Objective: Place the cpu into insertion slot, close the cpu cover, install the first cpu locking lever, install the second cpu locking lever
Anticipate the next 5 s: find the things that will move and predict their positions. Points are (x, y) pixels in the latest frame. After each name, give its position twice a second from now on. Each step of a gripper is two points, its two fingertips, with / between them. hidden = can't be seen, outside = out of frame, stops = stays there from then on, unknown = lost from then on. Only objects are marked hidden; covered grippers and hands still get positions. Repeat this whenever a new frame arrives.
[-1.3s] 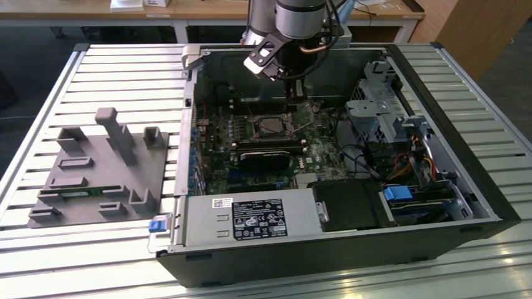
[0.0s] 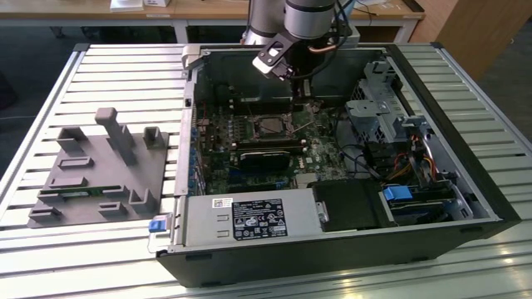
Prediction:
gripper: (296, 115)/(296, 115) (300, 115)/(299, 115) (303, 115)/(303, 115) (305, 115)/(305, 115) (306, 115)/(306, 114) (307, 115)/(307, 114) (308, 115)/(308, 114) (310, 114)/(310, 114) (313, 114)/(313, 114) (315, 114)/(315, 114) (318, 114)/(317, 114)

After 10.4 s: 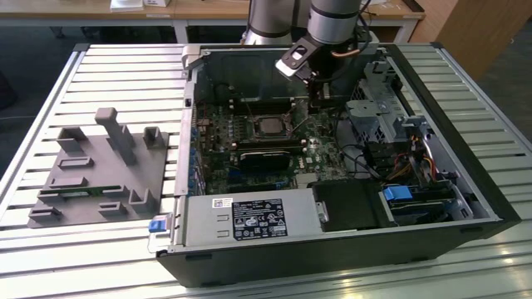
gripper: (311, 117)/(311, 117) (310, 117)/(310, 117) (310, 117)/(310, 117) (309, 117)/(309, 117) (309, 117)/(309, 117) (309, 117)/(309, 117) (308, 117)/(308, 117) (306, 117)/(306, 117) (304, 118)/(304, 117) (301, 118)/(301, 118) (299, 118)/(299, 118)

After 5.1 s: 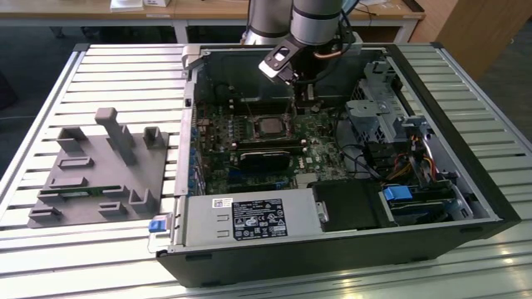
metal CPU locking lever: (293, 122) (292, 121) (291, 121) (290, 121) (289, 122) (287, 123) (286, 123) (285, 124) (284, 125) stops
gripper: (298, 118)/(298, 118) (297, 118)/(297, 118) (295, 118)/(295, 118) (293, 118)/(293, 118) (291, 119)/(291, 118) (290, 120)/(290, 120) (287, 123)/(287, 123) (284, 124)/(284, 124) (281, 124)/(281, 124) (277, 124)/(277, 124) (275, 126)/(275, 126)

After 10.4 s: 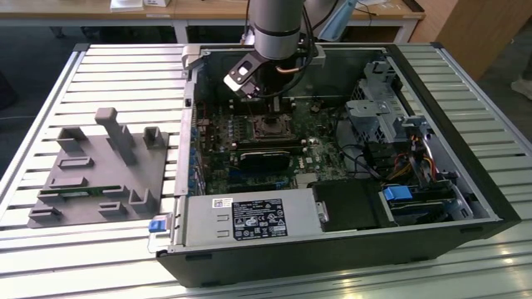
gripper: (271, 127)/(271, 127) (271, 127)/(271, 126) (271, 126)/(271, 126) (271, 124)/(271, 123) (271, 121)/(271, 121) (272, 118)/(272, 118) (272, 114)/(272, 114) stops

